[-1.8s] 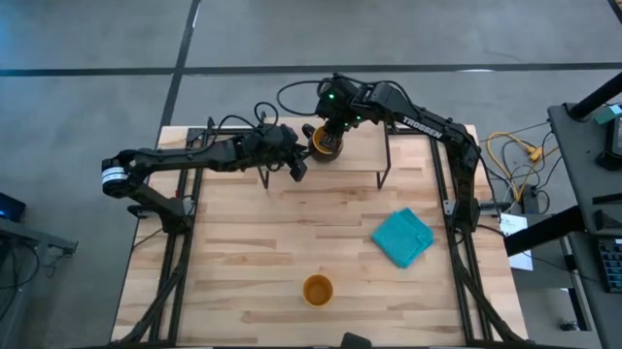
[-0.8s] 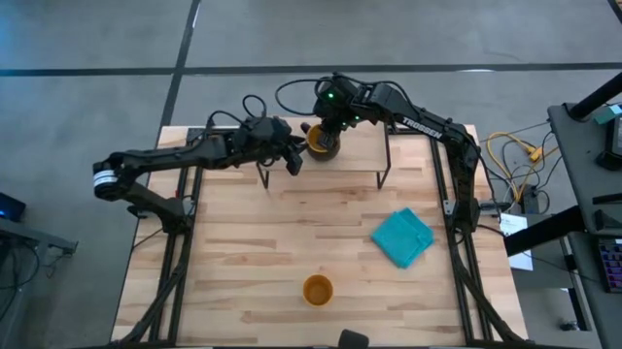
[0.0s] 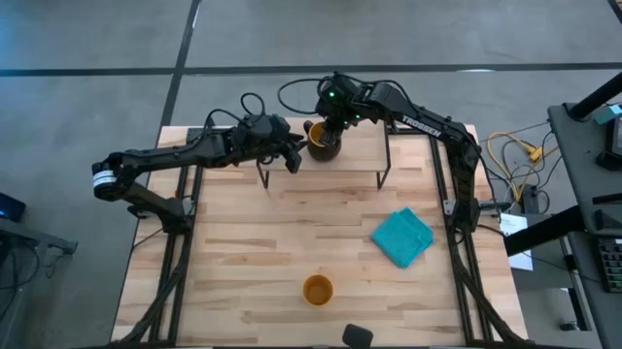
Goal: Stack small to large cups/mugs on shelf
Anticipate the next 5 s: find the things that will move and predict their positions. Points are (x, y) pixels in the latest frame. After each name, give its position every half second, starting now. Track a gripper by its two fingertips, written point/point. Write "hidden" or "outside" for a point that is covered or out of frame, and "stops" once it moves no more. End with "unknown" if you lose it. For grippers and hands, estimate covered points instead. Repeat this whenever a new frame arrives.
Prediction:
orange plastic cup: (318, 290) (318, 290) (318, 290) (318, 290) (318, 290) (318, 290) (318, 290) hidden hidden (340, 220) hidden
robot's left gripper: (303, 136)/(306, 140) (301, 132)/(304, 136) (293, 126)/(295, 131) (266, 118)/(268, 123) (267, 129)/(268, 134) (261, 128)/(262, 133) stops
robot's right gripper: (323, 128)/(325, 123) (320, 119)/(322, 115) (351, 145)/(353, 140) (348, 216)/(348, 210) (329, 269)/(327, 263) (331, 294)/(329, 288) (325, 306)/(323, 301) (320, 310)/(318, 305) (327, 295)/(327, 294) (337, 227)/(337, 227) (359, 164)/(359, 164)

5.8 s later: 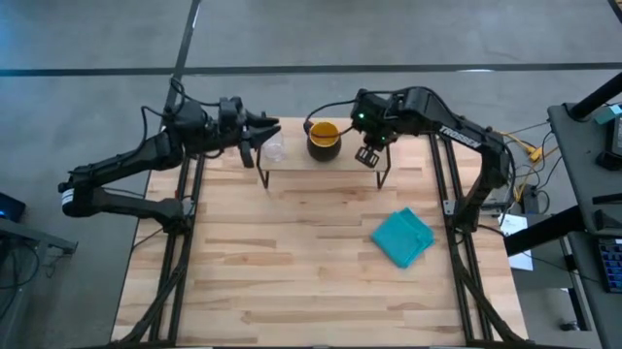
robot's left gripper: (277, 120)/(279, 125) (277, 117)/(279, 122) (277, 117)/(279, 122) (277, 117)/(279, 122) (276, 117)/(277, 122) (266, 115)/(268, 120) (255, 129)/(256, 134) (231, 137)/(231, 142) (223, 149)/(223, 153) (231, 157)/(231, 161) (232, 157)/(232, 161)
robot's right gripper: (368, 141)/(368, 141) (366, 142)/(366, 142) (363, 145)/(363, 145) (363, 147)/(365, 142) (364, 135)/(367, 129) (365, 116)/(369, 112) (350, 154)/(353, 149) (356, 170)/(359, 166) (363, 186)/(365, 182) (371, 200)/(371, 197) (388, 198)/(388, 195)

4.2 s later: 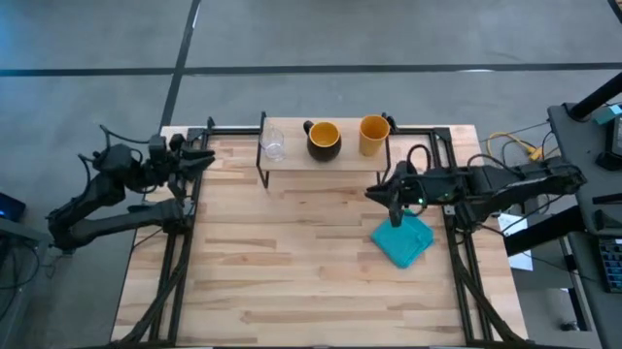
robot's left gripper: (224, 152)/(224, 156) (234, 159)/(234, 162) (230, 156)/(230, 160) (230, 155)/(230, 159) (230, 155)/(230, 159) (230, 155)/(230, 159) (234, 163)/(234, 167) (234, 169)/(234, 173) (239, 175)/(240, 178) (242, 177)/(243, 181) (244, 178)/(244, 182)
robot's right gripper: (365, 193)/(366, 189) (376, 201)/(376, 197) (397, 195)/(397, 192) (406, 195)/(405, 192) (401, 203)/(400, 200) (397, 208)/(396, 205) stops

